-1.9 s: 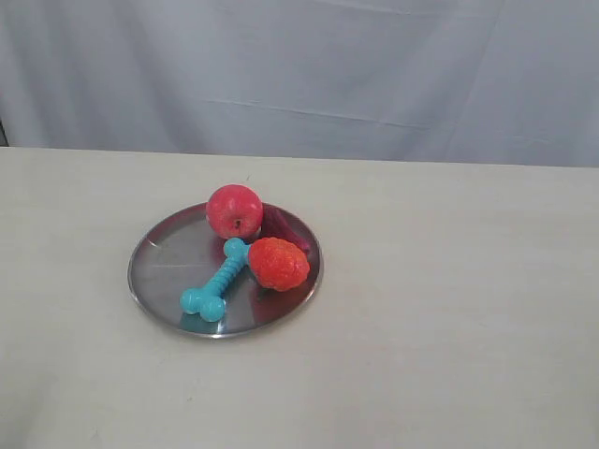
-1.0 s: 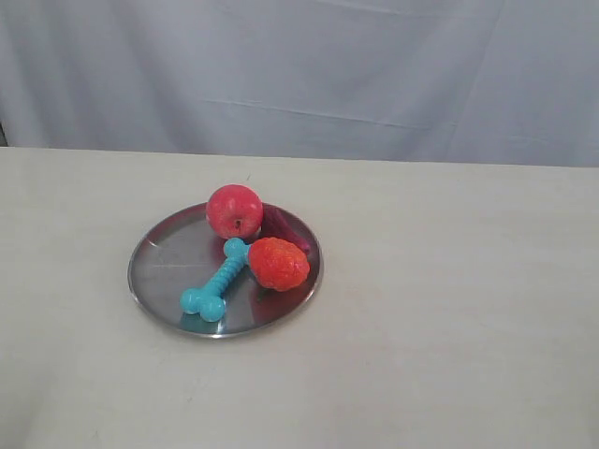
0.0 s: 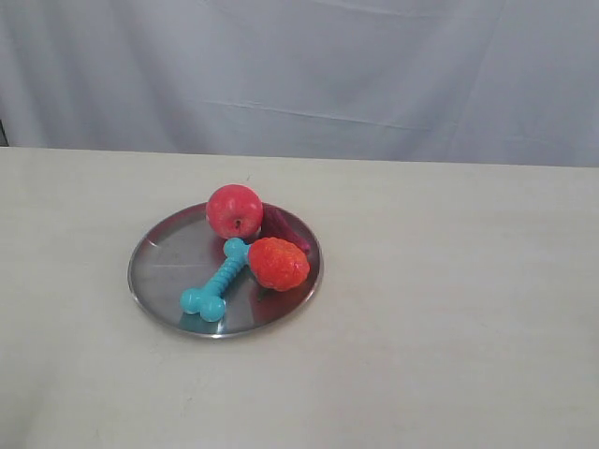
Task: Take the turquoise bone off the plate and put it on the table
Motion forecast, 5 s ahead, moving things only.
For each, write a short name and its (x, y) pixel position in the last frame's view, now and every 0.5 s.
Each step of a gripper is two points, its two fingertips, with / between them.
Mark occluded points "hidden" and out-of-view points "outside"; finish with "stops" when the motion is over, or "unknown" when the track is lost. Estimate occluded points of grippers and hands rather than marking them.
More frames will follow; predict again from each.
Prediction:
robot's right gripper: outside outside (505, 218)/(505, 218) (340, 209)/(340, 209) (211, 249)/(211, 249) (201, 246)/(201, 246) (207, 263)/(207, 263) (184, 260)/(226, 260) (193, 258)/(234, 261) (203, 273)/(242, 277) (201, 281)/(240, 285)

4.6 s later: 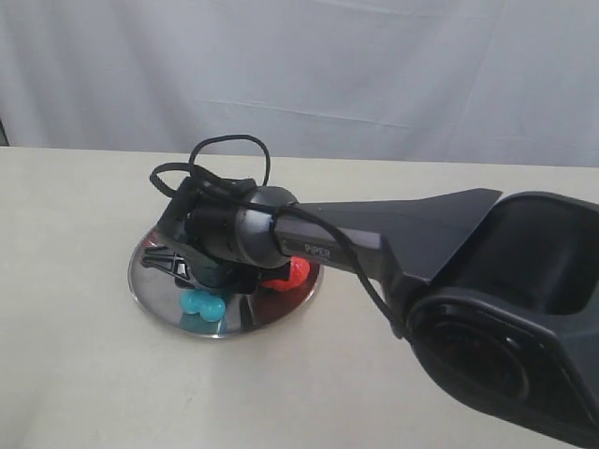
turquoise toy bone: (220, 279) (218, 279) (217, 280) (217, 280) (216, 251) (232, 205) (333, 195) (360, 233) (360, 257) (357, 269) (356, 277)
bumpy orange-red toy fruit: (280, 264) (278, 260) (277, 258) (277, 258) (276, 257) (269, 255) stops
robot's right gripper: (203, 279)/(242, 283) (202, 281)/(239, 285) (206, 281)/(232, 283) (206, 281)/(232, 283) (207, 255)/(233, 258) (208, 197)/(238, 197) (320, 172)/(348, 169) (341, 244)/(366, 245) (348, 256)/(372, 258) (344, 274)/(367, 276) (344, 278)/(367, 280)

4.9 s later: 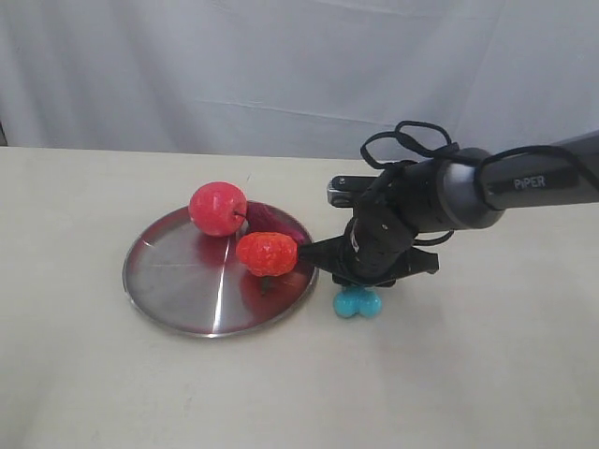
robot's right gripper: (344, 278)/(367, 280) (344, 278)/(367, 280) (331, 276)/(378, 279) (344, 227)/(399, 228) (450, 175)/(509, 167) (542, 166)/(542, 166) (592, 210)/(592, 210) (556, 56)/(556, 56) outside outside outside

